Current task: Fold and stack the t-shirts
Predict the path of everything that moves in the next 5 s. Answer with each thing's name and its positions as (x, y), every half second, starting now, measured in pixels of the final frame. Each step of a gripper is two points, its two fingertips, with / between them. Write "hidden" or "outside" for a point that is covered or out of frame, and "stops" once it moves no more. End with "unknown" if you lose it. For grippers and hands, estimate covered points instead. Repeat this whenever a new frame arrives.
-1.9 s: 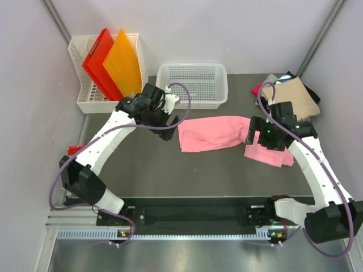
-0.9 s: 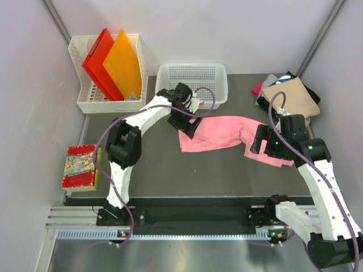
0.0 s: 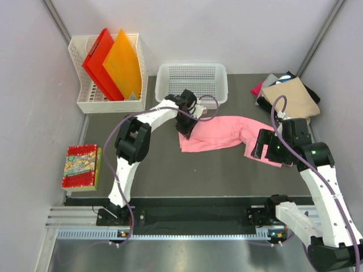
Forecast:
pink t-shirt: (234, 139) (221, 139) (202, 150) (197, 152) (197, 152) (197, 152) (197, 152) (197, 152) (197, 152) (197, 151) (204, 149)
robot's left gripper: (189, 139)/(189, 139) (160, 144)/(160, 144) (128, 166)/(134, 173) (134, 151)/(143, 160) (135, 157)/(141, 163) (134, 157)/(140, 162) (138, 161)/(138, 161) (137, 157)/(137, 157) (136, 157)/(136, 157) (135, 153)/(135, 153) (133, 153)/(133, 153)
robot's right gripper: (253, 153)/(272, 157) (252, 153)/(270, 157) (251, 153)/(270, 157) (251, 148)/(269, 151) (255, 136)/(273, 139) (256, 132)/(274, 136) (256, 131)/(274, 135) (255, 140)/(267, 143) (258, 143)/(262, 144) (262, 133)/(263, 133) (268, 137)/(268, 137)

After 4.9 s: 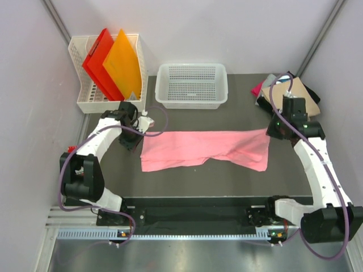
pink t-shirt: (204, 148) (203, 149) (203, 150) (203, 150) (203, 150) (203, 150) (204, 149) (201, 147) (192, 161) (197, 206) (196, 195)
robot's left gripper: (132, 151)/(134, 152) (131, 148)/(136, 152) (134, 159)/(142, 164) (141, 153)/(146, 156) (141, 153)/(145, 155) (144, 157)/(144, 157) (143, 151)/(143, 151) (138, 121)/(138, 121) (88, 116)/(88, 116) (63, 152)/(63, 152) (106, 147)/(106, 147)
robot's right gripper: (269, 132)/(269, 132) (269, 139)/(269, 139) (268, 142)/(268, 142) (268, 142)/(268, 142) (268, 142)/(268, 142) (267, 142)/(267, 142) (268, 140)/(268, 140) (267, 133)/(267, 134) (278, 160)/(278, 160) (291, 193)/(291, 192) (267, 152)/(268, 152)

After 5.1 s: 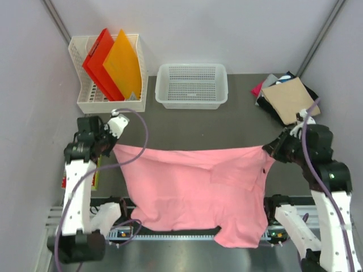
pink t-shirt: (195, 189) (193, 177) (195, 164) (196, 164) (196, 164) (196, 164) (196, 164) (196, 164) (196, 165) (196, 166) (196, 168)
robot's left gripper: (110, 145)/(110, 145) (118, 129)/(118, 129) (126, 118)/(126, 118) (125, 118)/(125, 118) (127, 120)/(127, 120) (127, 123)/(127, 123) (127, 122)/(127, 122) (127, 122)/(127, 122) (127, 124)/(127, 124) stops
robot's right gripper: (264, 146)/(264, 146) (251, 134)/(251, 134) (249, 113)/(249, 113) (247, 112)/(257, 116) (238, 130)/(248, 132) (233, 146)/(240, 148) (233, 151)/(239, 153) (234, 153)/(237, 154) (236, 151)/(237, 151) (252, 139)/(252, 139) (259, 143)/(260, 143)

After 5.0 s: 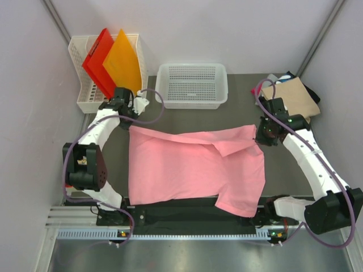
pink t-shirt: (196, 168) (199, 171) (199, 171) (199, 171) (199, 171) (200, 169) (201, 165) (202, 161) stops
robot's left gripper: (127, 127)/(127, 127) (129, 148)/(129, 148) (124, 159)/(127, 163) (124, 142)/(136, 154) (131, 149)/(143, 159) (129, 146)/(141, 156) (130, 140)/(142, 150) (135, 133)/(147, 143) (129, 145)/(140, 157) (136, 147)/(149, 158) (139, 150)/(152, 160)
robot's right gripper: (259, 143)/(260, 143) (261, 147)/(261, 147) (257, 156)/(271, 159) (246, 130)/(259, 132) (243, 132)/(255, 134) (240, 131)/(250, 133) (244, 129)/(254, 131) (249, 127)/(259, 130) (255, 125)/(266, 129) (253, 138)/(263, 141) (245, 141)/(256, 143)

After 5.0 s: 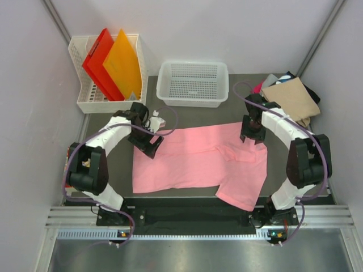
robot's left gripper: (141, 148)/(153, 158) (128, 172)/(137, 188) (137, 176)/(143, 192) (136, 180)/(141, 195) (135, 182)/(138, 191) (136, 186)/(136, 186) (136, 186)/(136, 186) (138, 181)/(138, 181) (136, 181)/(136, 181) stops
robot's right gripper: (244, 141)/(255, 143) (243, 160)/(255, 163) (245, 178)/(256, 182) (244, 187)/(256, 191) (239, 200)/(252, 202) (239, 203)/(252, 204) (240, 206)/(251, 206) (238, 201)/(249, 199) (238, 204)/(248, 203) (236, 207)/(247, 208) (236, 208)/(249, 212)

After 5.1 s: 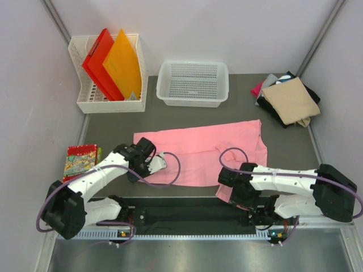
pink t-shirt: (204, 160) (204, 160) (204, 159) (204, 159) (204, 159) (203, 153) (202, 151) stops
robot's right gripper: (236, 208)/(249, 212) (241, 204)/(244, 205) (243, 195)/(255, 200) (227, 184)/(239, 187) (227, 183)/(228, 183) (227, 155)/(228, 155) (224, 161)/(241, 165) (223, 184)/(237, 187) (224, 180)/(233, 181) (227, 180)/(228, 180) (238, 181)/(238, 181)

